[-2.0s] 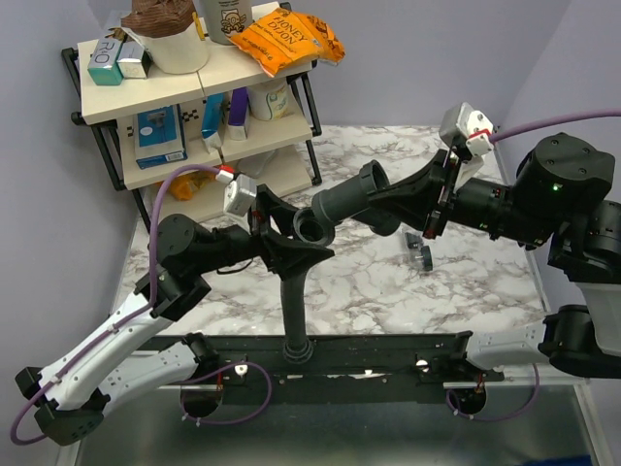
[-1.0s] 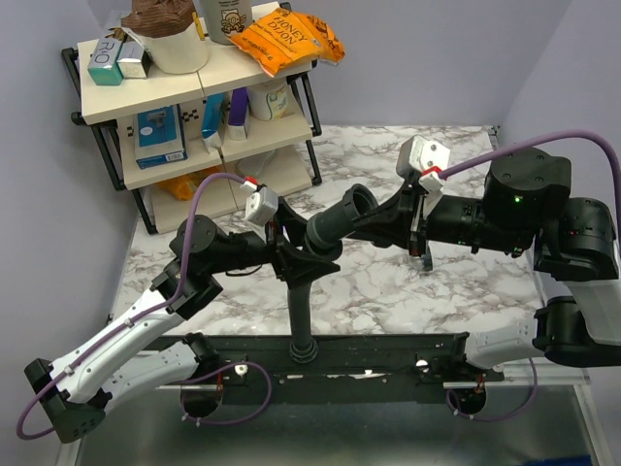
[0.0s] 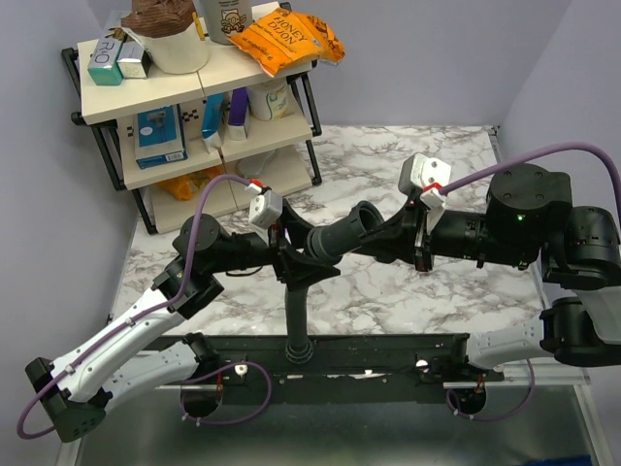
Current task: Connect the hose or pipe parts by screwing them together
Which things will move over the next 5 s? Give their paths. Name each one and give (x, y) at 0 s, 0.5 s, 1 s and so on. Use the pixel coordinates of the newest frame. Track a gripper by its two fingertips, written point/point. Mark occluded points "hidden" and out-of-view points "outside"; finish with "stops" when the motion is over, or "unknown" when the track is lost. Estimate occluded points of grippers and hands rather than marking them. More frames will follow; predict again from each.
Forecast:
grey branched pipe fitting: (348, 233) (349, 233) (349, 232) (349, 230) (349, 228) (349, 230) (355, 218) (350, 224) (342, 237) (333, 244) (325, 248)
dark corrugated hose: (300, 296) (300, 296) (299, 294) (299, 292) (296, 290) (293, 287) (284, 238) (282, 236) (271, 236) (257, 236) (244, 236)
robot's left gripper: (337, 242)/(341, 270) (338, 241)/(342, 268) (337, 240)/(343, 267) (336, 236)/(343, 263) (335, 231)/(344, 258) (332, 226)/(342, 255) (333, 201)/(342, 236) (326, 203)/(337, 236) (320, 211)/(329, 242) (314, 214)/(322, 244) (304, 219)/(312, 247)
robot's right gripper: (363, 237)/(363, 237) (362, 238)/(362, 238) (354, 238)/(354, 238) (350, 235)/(350, 235) (351, 231)/(351, 231) (349, 230)/(349, 230) (357, 216)/(357, 216) (348, 226)/(348, 226) (352, 234)/(352, 234) (346, 242)/(346, 242) (340, 244)/(340, 244)

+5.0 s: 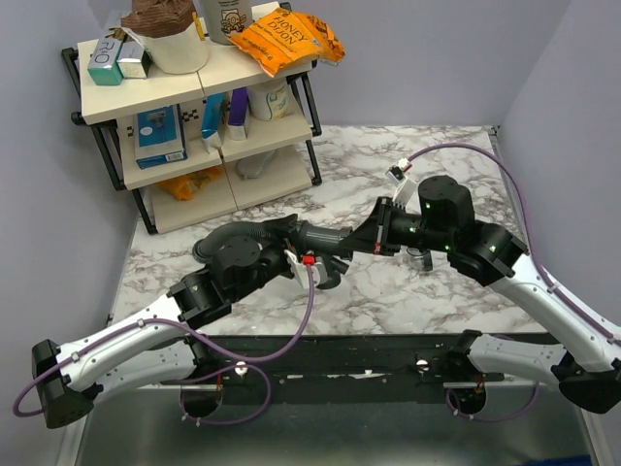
grey branched pipe fitting: (324, 249) (318, 257) (322, 270) (326, 267) (336, 256) (346, 245) (349, 244) (347, 243) (349, 238) (349, 231) (348, 230)
dark corrugated hose: (244, 236) (234, 246) (233, 277) (240, 288) (246, 282) (251, 276) (257, 282) (262, 282) (263, 278) (263, 269) (258, 248)
robot's left gripper: (304, 220)/(312, 247) (296, 221)/(305, 244) (321, 256)/(320, 290) (322, 264)/(319, 300) (315, 228)/(325, 276) (311, 236)/(315, 275) (321, 243)/(320, 282) (329, 242)/(328, 279) (331, 247)/(331, 271) (326, 235)/(330, 259) (323, 221)/(329, 249)
robot's right gripper: (339, 244)/(339, 244) (333, 245)/(333, 245) (330, 245)/(330, 245) (338, 249)/(338, 249) (348, 235)/(348, 235) (362, 231)/(362, 231) (363, 240)/(363, 240) (364, 239)/(364, 239) (363, 237)/(363, 237) (362, 226)/(362, 226) (359, 222)/(359, 222)

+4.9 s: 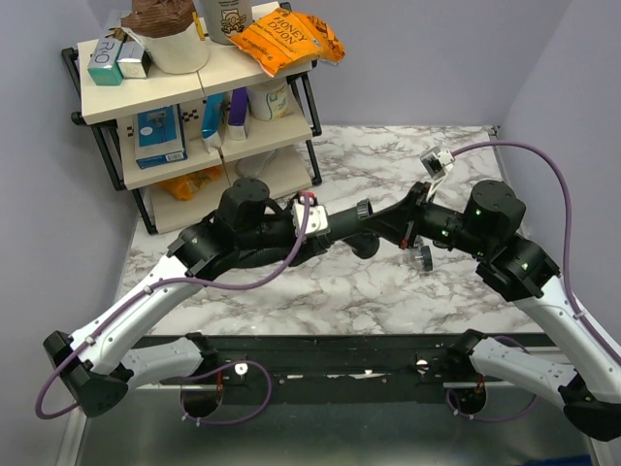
grey branched pipe fitting: (350, 227) (343, 237) (344, 234) (339, 209) (333, 176) (350, 187) (359, 188) (363, 187) (362, 184) (360, 196) (353, 214)
dark corrugated hose: (264, 253) (243, 232) (242, 234) (243, 244) (260, 239) (275, 246) (281, 248) (289, 244) (288, 244) (284, 255) (280, 267)
robot's left gripper: (323, 222)/(329, 250) (317, 216)/(323, 242) (316, 210)/(325, 236) (307, 197)/(324, 222) (303, 161)/(328, 189) (328, 185)/(346, 215) (333, 184)/(351, 214) (336, 179)/(356, 207) (338, 177)/(358, 205) (343, 195)/(358, 226) (344, 218)/(354, 249)
robot's right gripper: (360, 221)/(360, 221) (354, 228)/(354, 228) (348, 226)/(358, 229) (370, 200)/(387, 193) (408, 197)/(410, 196) (392, 185)/(392, 185) (382, 211)/(382, 211) (379, 226)/(379, 226) (360, 230)/(360, 230) (348, 230)/(348, 230) (333, 220)/(333, 220)

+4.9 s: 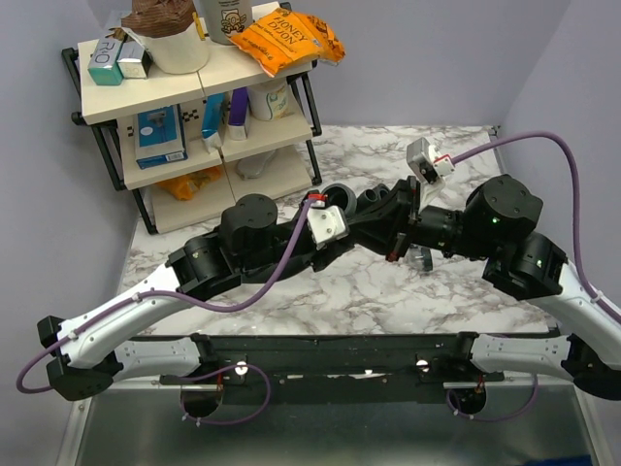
grey branched pipe fitting: (351, 209) (358, 237) (360, 254) (363, 257) (363, 264) (361, 268) (358, 262) (355, 252) (355, 238) (359, 237) (362, 232)
dark corrugated hose: (281, 265) (277, 275) (273, 285) (274, 290) (274, 292) (269, 288) (259, 280) (249, 272) (245, 271) (249, 268) (251, 264)
robot's left gripper: (345, 217)/(356, 247) (346, 250)/(348, 281) (342, 263)/(341, 295) (349, 265)/(347, 297) (347, 272)/(343, 304) (339, 271)/(335, 304) (335, 256)/(333, 291) (331, 242)/(333, 275) (330, 235)/(334, 265) (340, 233)/(337, 267) (339, 229)/(337, 264)
robot's right gripper: (334, 223)/(334, 223) (335, 186)/(335, 186) (371, 198)/(371, 198) (348, 238)/(348, 238) (340, 232)/(340, 232) (347, 227)/(347, 227) (353, 229)/(353, 229) (363, 226)/(363, 226) (371, 215)/(371, 215) (384, 191)/(384, 191) (371, 212)/(371, 212)

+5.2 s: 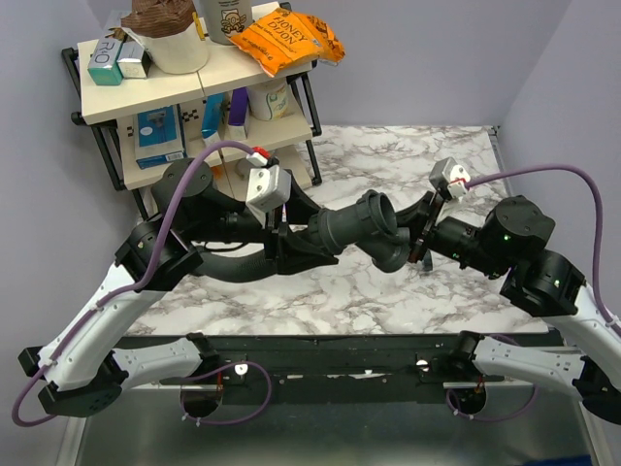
grey branched pipe fitting: (363, 228) (362, 220) (363, 215) (362, 219) (359, 236) (356, 257) (362, 253) (365, 244) (368, 241) (362, 253) (360, 275)
dark corrugated hose: (250, 262) (256, 255) (266, 251) (270, 257) (271, 267) (274, 280) (282, 285) (285, 281) (289, 276) (277, 278) (266, 282)
robot's left gripper: (339, 223)/(339, 257) (337, 203)/(345, 234) (338, 203)/(348, 234) (335, 203)/(347, 231) (339, 228)/(345, 258) (343, 253)/(342, 284) (350, 256)/(349, 282) (354, 230)/(355, 249) (355, 251)/(352, 273) (345, 270)/(338, 300) (336, 280)/(327, 312)
robot's right gripper: (367, 222)/(367, 222) (366, 235)/(366, 235) (354, 242)/(354, 242) (357, 253)/(357, 253) (355, 232)/(355, 232) (365, 229)/(369, 217) (399, 272)/(406, 211) (380, 282)/(382, 221) (350, 249)/(365, 194) (342, 246)/(360, 193) (345, 235)/(368, 188)

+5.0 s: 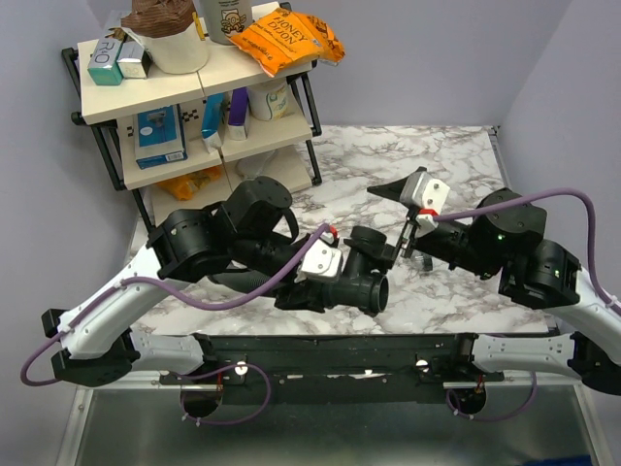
grey branched pipe fitting: (360, 275) (361, 294) (375, 263) (375, 239) (373, 212) (379, 218) (375, 217) (364, 252) (355, 282) (352, 292) (355, 291)
dark corrugated hose: (266, 282) (270, 279) (286, 261) (302, 250) (295, 237) (297, 244) (293, 246) (291, 264) (288, 279) (286, 286) (287, 287)
robot's left gripper: (336, 280)/(327, 312) (337, 278)/(325, 314) (343, 239)/(343, 276) (346, 219)/(350, 255) (335, 193)/(347, 225) (341, 203)/(351, 235) (337, 200)/(348, 231) (340, 215)/(347, 247) (341, 252)/(337, 287) (336, 263)/(330, 296) (337, 264)/(331, 297)
robot's right gripper: (345, 235)/(368, 188) (347, 241)/(367, 201) (364, 251)/(381, 216) (363, 255)/(376, 227) (382, 270)/(398, 233) (386, 256)/(394, 236) (374, 280)/(381, 245) (417, 273)/(424, 229) (394, 239)/(408, 203) (368, 252)/(375, 221) (388, 243)/(403, 206)

